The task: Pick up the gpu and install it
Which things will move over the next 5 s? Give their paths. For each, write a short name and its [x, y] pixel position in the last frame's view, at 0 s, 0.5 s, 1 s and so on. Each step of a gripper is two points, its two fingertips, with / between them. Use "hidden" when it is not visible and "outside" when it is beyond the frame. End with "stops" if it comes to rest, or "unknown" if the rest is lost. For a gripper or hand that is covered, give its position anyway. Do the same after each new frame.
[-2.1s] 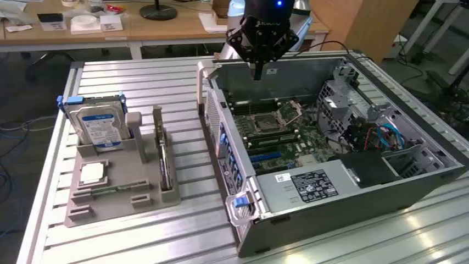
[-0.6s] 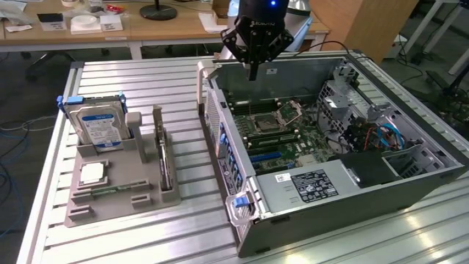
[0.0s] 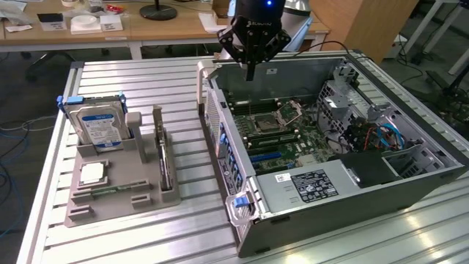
gripper: [248, 78]/[247, 78] [245, 78]/[245, 78] [242, 79]/[242, 79] [239, 79]/[239, 79] [237, 80]/[237, 80] [234, 81]/[234, 81] [231, 81]/[230, 81] [227, 82]/[227, 82] [223, 83]/[223, 84] [220, 85]/[219, 85] [217, 86]/[217, 86]

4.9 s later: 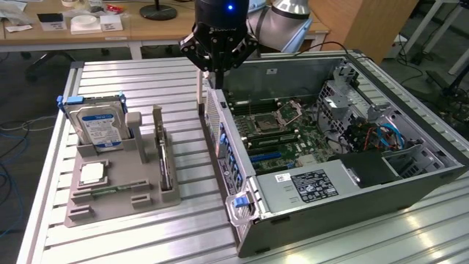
gripper: [218, 86]/[217, 86] [215, 87]/[214, 87] [210, 88]/[210, 88] [206, 89]/[206, 89] [202, 89]/[201, 89] [197, 90]/[197, 90] [193, 91]/[193, 92] [188, 93]/[188, 93] [182, 94]/[181, 94] [174, 95]/[173, 95] [168, 95]/[168, 95]

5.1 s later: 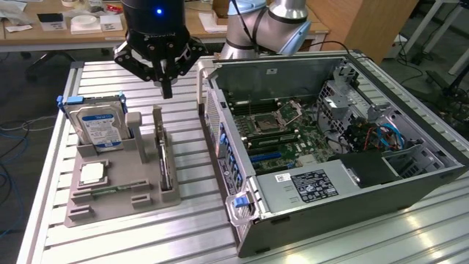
gripper: [167, 96]/[167, 96] [163, 96]/[163, 96] [160, 96]/[160, 97] [156, 97]/[156, 97] [154, 98]/[153, 98] [151, 98]/[151, 98] [151, 98]/[150, 98] [150, 98]/[150, 98] [150, 98]/[150, 98] [154, 98]/[146, 99] [160, 97]/[140, 99]

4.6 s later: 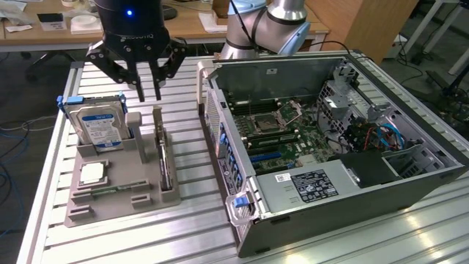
gripper: [156, 97]/[144, 99] [160, 96]/[140, 99] [165, 95]/[135, 99] [167, 98]/[133, 102] [166, 101]/[132, 106] [166, 104]/[133, 109] [167, 108]/[134, 113] [167, 110]/[135, 116] [167, 113]/[135, 118] [168, 115]/[135, 120] [168, 117]/[136, 123]

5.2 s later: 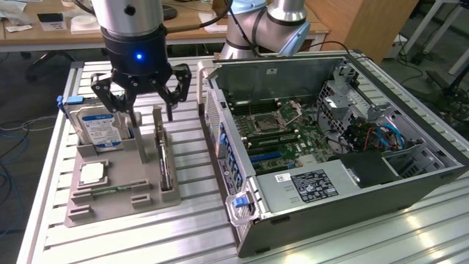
gripper: [168, 118]/[136, 124] [168, 120]/[137, 125] [169, 121]/[137, 127] [169, 122]/[137, 128] [169, 124]/[138, 130] [169, 125]/[138, 130] [169, 126]/[138, 131] [170, 128]/[139, 134] [170, 130]/[140, 136] [170, 133]/[140, 138] [171, 135]/[141, 141]

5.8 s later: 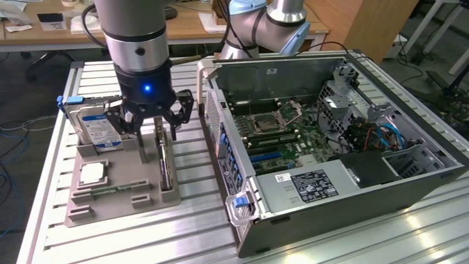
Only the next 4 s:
gripper: [172, 138]/[143, 144] [173, 139]/[143, 145] [173, 141]/[144, 147] [174, 144]/[145, 150] [174, 146]/[146, 152] [174, 147]/[146, 153] [174, 149]/[146, 154] stops

